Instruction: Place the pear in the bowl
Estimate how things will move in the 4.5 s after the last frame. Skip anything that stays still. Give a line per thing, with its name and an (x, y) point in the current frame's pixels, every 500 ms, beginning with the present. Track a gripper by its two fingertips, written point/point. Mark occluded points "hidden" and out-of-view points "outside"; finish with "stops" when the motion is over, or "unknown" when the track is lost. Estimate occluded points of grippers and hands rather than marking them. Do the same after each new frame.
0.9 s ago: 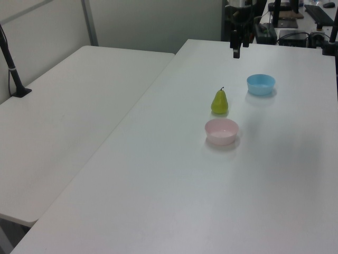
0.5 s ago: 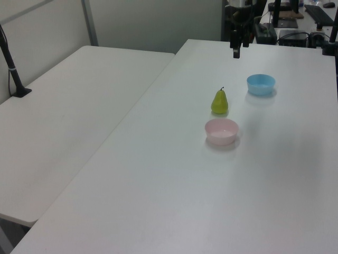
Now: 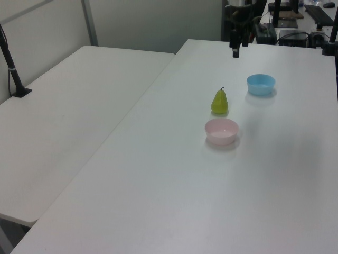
green pear: (220, 103) (220, 103) (220, 103) (219, 103) (216, 95) (214, 89) (216, 104) (220, 124) (220, 128) (221, 128)
gripper: (245, 48)/(236, 58) (235, 72)/(227, 83) (225, 91)/(219, 104) (223, 98)/(219, 109) (221, 93)/(217, 102) (219, 79)/(215, 87) (218, 98)/(216, 108) (221, 117)/(220, 130) (220, 105)/(216, 119) (236, 56)/(228, 67)

